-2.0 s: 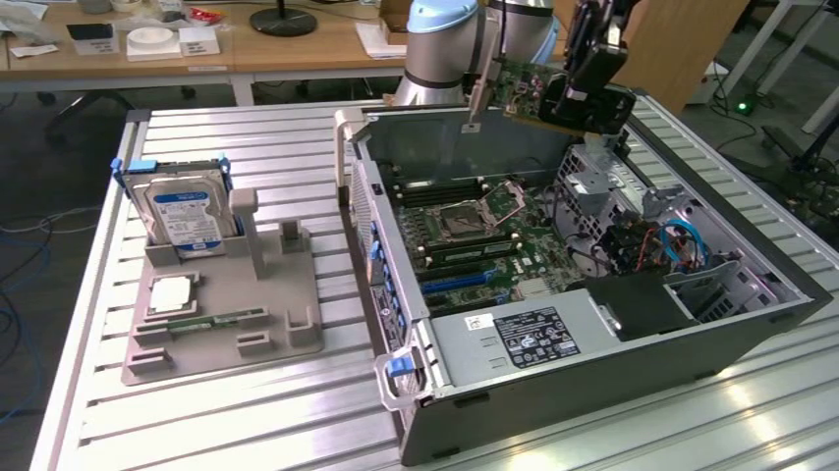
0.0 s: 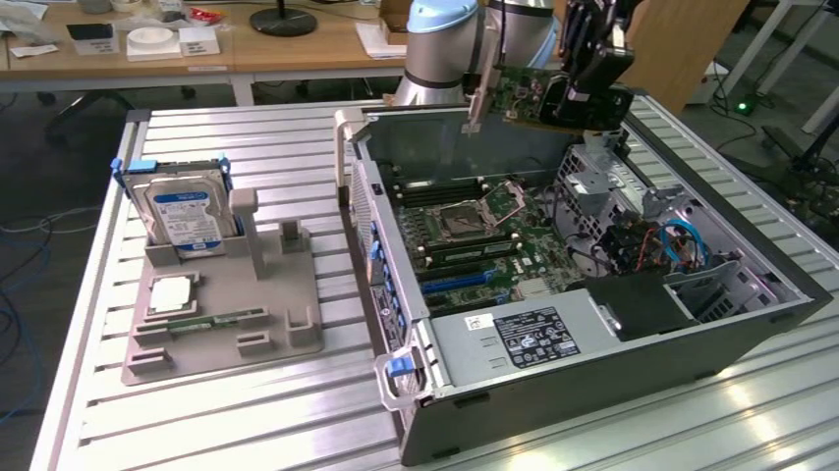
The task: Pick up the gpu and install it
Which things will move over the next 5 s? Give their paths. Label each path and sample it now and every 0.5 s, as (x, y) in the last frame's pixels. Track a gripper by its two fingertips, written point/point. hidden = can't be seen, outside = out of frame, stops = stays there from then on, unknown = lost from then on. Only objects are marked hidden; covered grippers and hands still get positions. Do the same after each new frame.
graphics card: (551, 98) (549, 98) (548, 99) (546, 100) (544, 101) (542, 101) (541, 102) (539, 102) stops
gripper: (562, 106)/(565, 116) (561, 107)/(565, 116) (559, 107)/(564, 117) (557, 107)/(562, 117) (555, 108)/(561, 117) (553, 108)/(559, 118) (550, 109)/(557, 118) (548, 109)/(555, 119) (545, 109)/(553, 119) stops

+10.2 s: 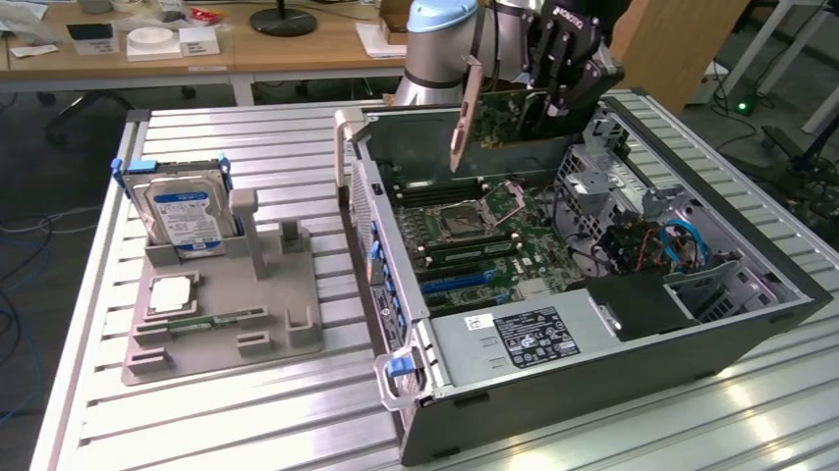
graphics card: (527, 115) (526, 116) (525, 118) (523, 122) (521, 127) (519, 133) (516, 140) (509, 150) (505, 161) (502, 172) (496, 180)
gripper: (533, 120)/(542, 130) (532, 121)/(541, 131) (531, 123)/(540, 133) (530, 127)/(539, 137) (528, 133)/(536, 143) (528, 139)/(536, 149) (527, 147)/(534, 157) (521, 154)/(527, 165) (515, 168)/(522, 179) (515, 177)/(521, 188) (509, 185)/(515, 196)

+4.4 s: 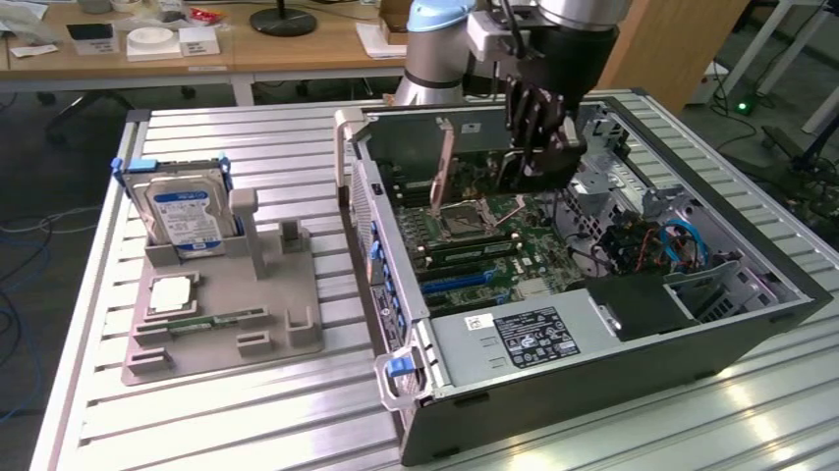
graphics card: (503, 170) (497, 178) (491, 187) (485, 195) (479, 204) (478, 212) (477, 220) (474, 224) (471, 229) (467, 233) (464, 238)
gripper: (515, 176)/(522, 187) (511, 183)/(516, 194) (506, 191)/(512, 202) (495, 198)/(501, 209) (490, 207)/(496, 218) (490, 216)/(495, 227) (487, 221)/(493, 233) (483, 227)/(488, 239) (482, 231)/(488, 243) (481, 235)/(486, 246) (476, 239)/(482, 251)

